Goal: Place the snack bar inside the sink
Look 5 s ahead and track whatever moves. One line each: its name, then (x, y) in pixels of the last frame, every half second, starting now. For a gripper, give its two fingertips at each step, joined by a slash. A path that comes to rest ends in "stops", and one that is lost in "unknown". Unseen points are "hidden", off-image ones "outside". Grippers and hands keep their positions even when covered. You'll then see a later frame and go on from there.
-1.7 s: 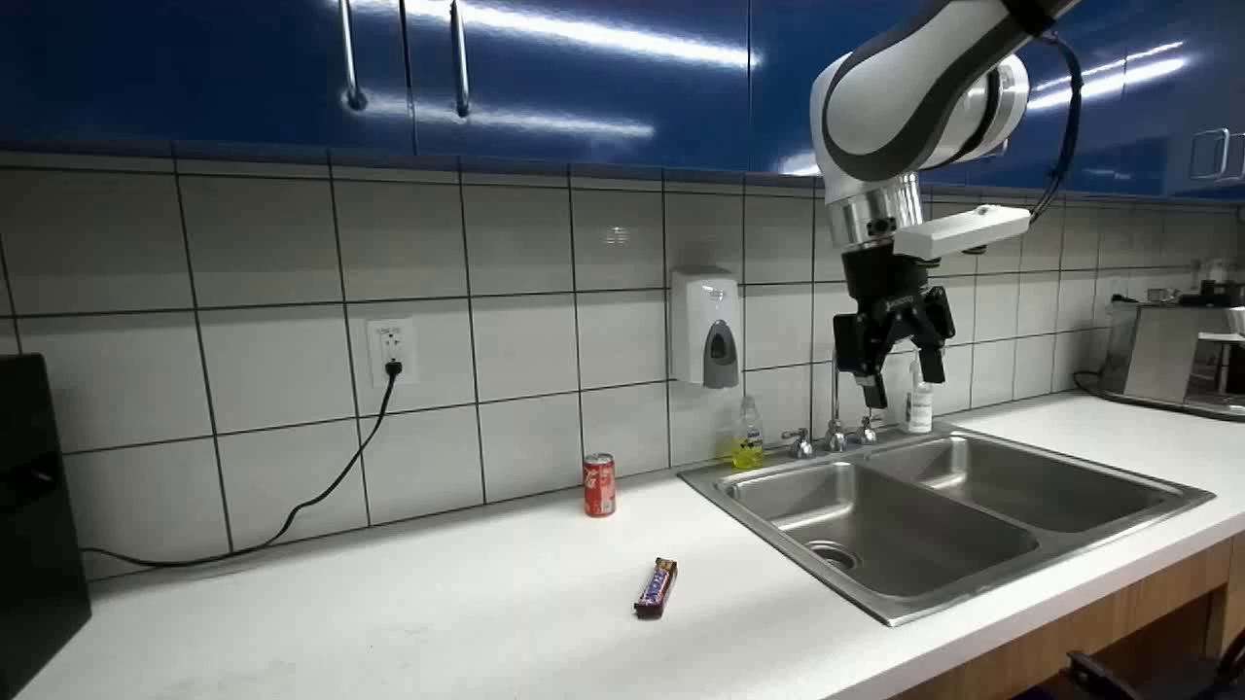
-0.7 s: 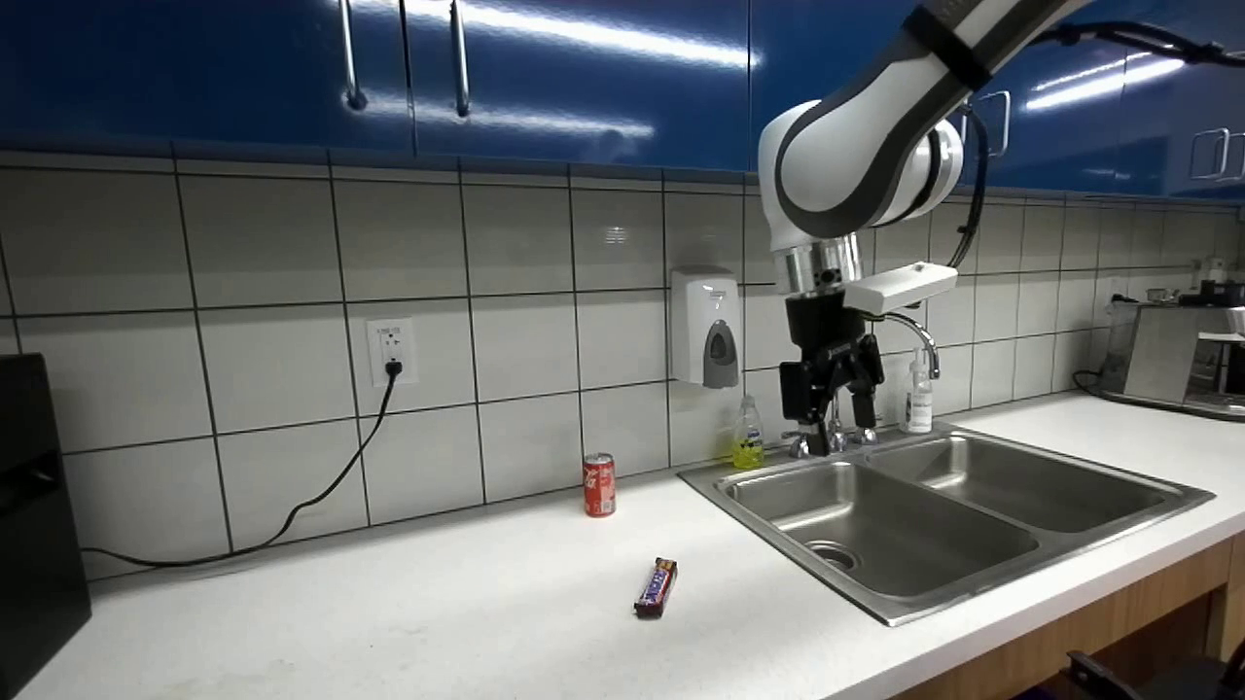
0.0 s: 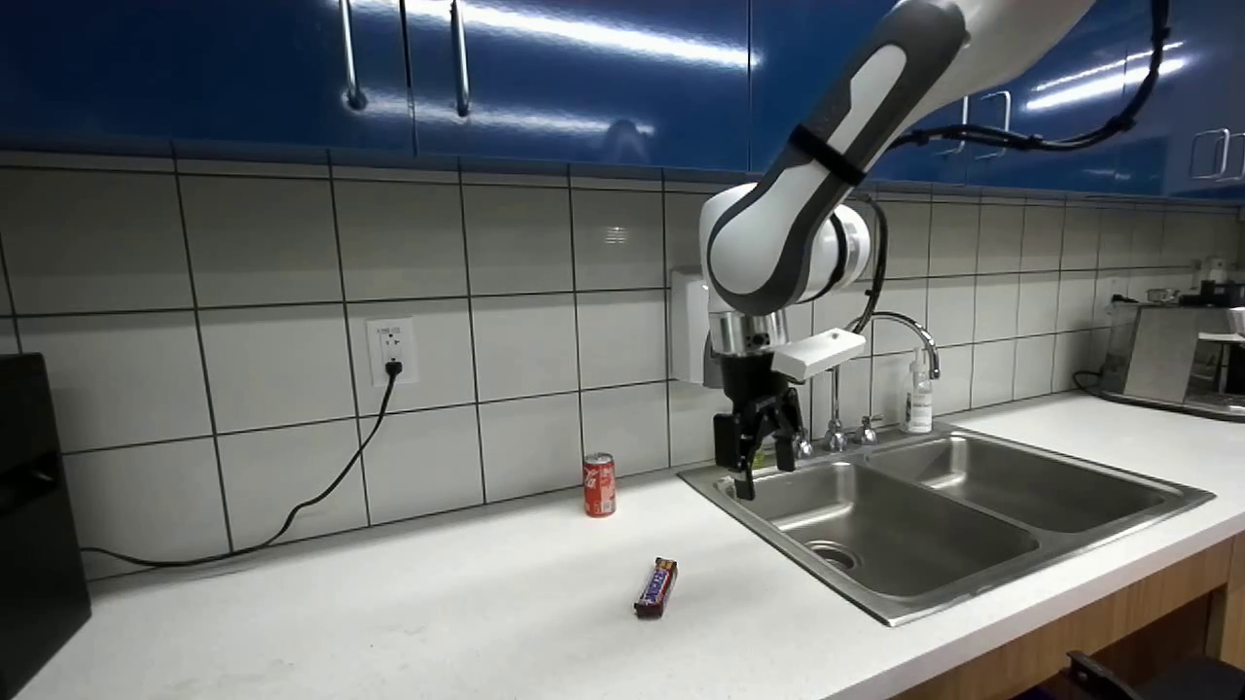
gripper: (783, 470)/(749, 497) (737, 506)/(705, 535) (711, 533)/(678, 561) (690, 550)/(656, 579) (689, 554)/(655, 583) (693, 556)/(655, 584) (696, 563)/(642, 584) (692, 568)/(631, 581) (692, 574)/(629, 581) stops

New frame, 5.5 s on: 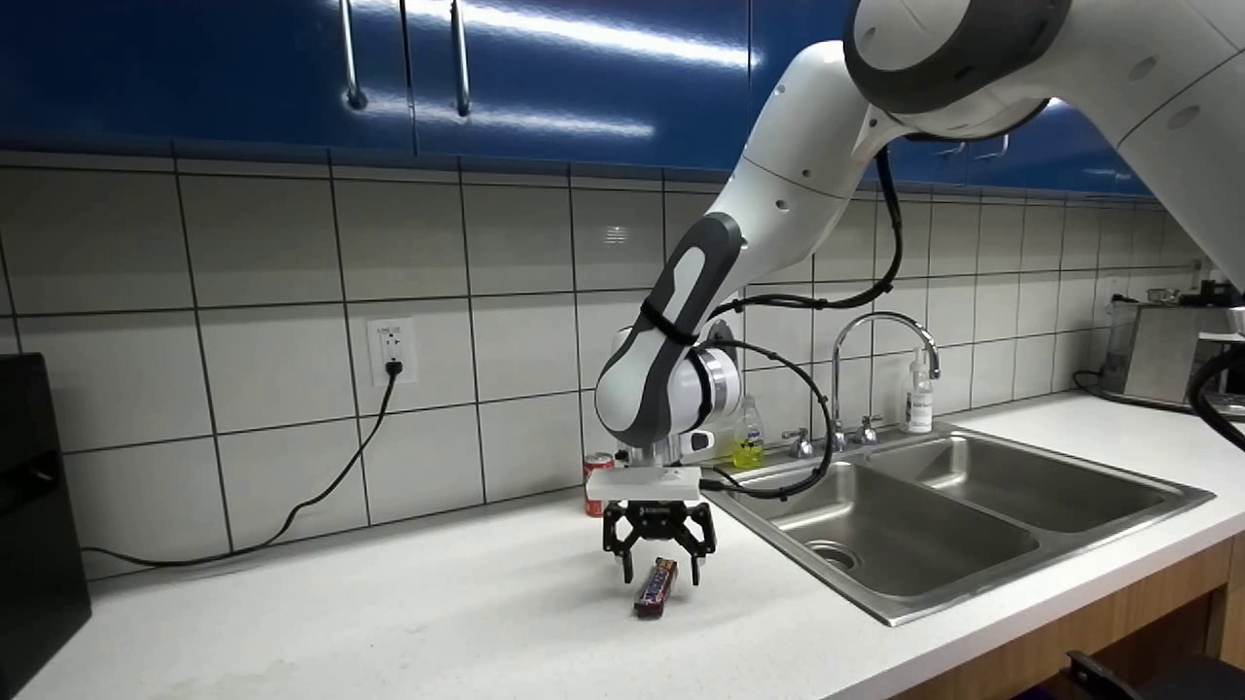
brown Snickers snack bar: (656, 587) (656, 587) (661, 587) (661, 586) (656, 568) (678, 551) (726, 530) (786, 512) (837, 506) (865, 525) (874, 560)
gripper: (694, 580)/(632, 580) (692, 586)/(637, 587) (675, 592)/(654, 592) (673, 591)/(654, 591) (668, 574)/(649, 574) (685, 555)/(666, 558) (730, 533)/(713, 536) (792, 514)/(776, 517) (845, 505)/(829, 507) (872, 524)/(855, 525) (884, 564)/(868, 565)

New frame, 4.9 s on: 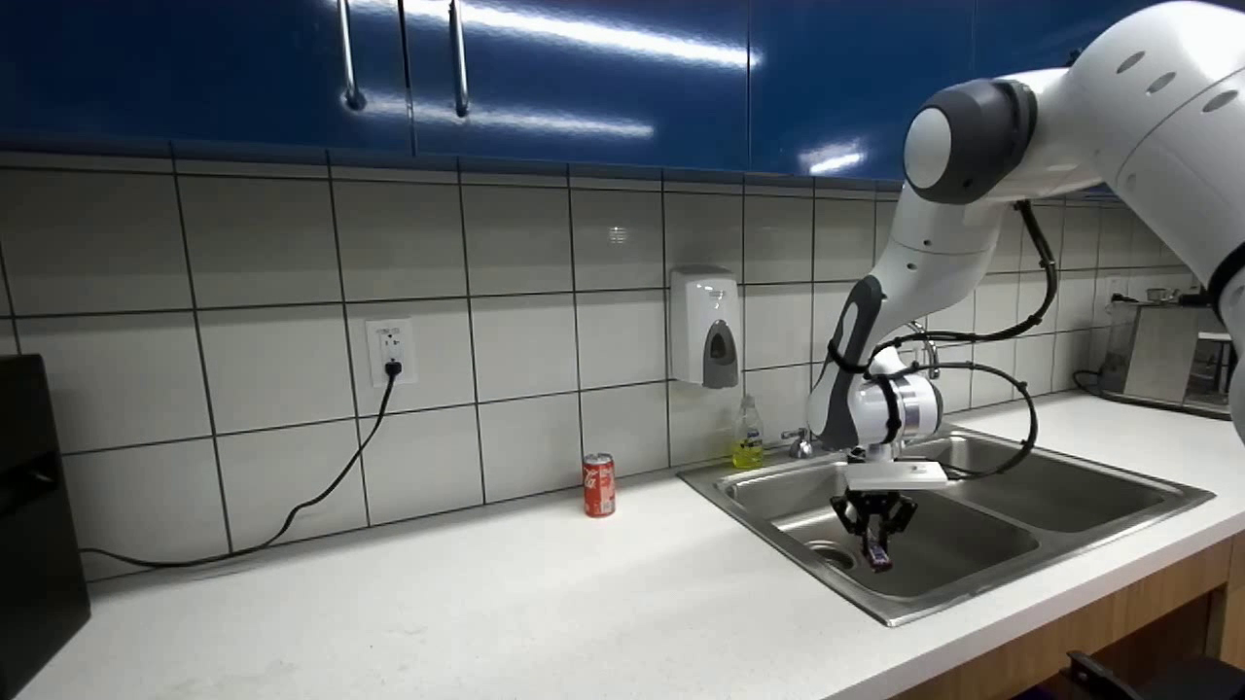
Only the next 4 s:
brown Snickers snack bar: (875, 552) (872, 580) stops
gripper: (882, 553)/(867, 553) (883, 588)/(867, 589) (884, 586)/(857, 587) (884, 570)/(835, 573) (867, 540)/(820, 544) (850, 518)/(807, 529) (859, 515)/(815, 529) (882, 520)/(836, 538) (896, 528)/(849, 550)

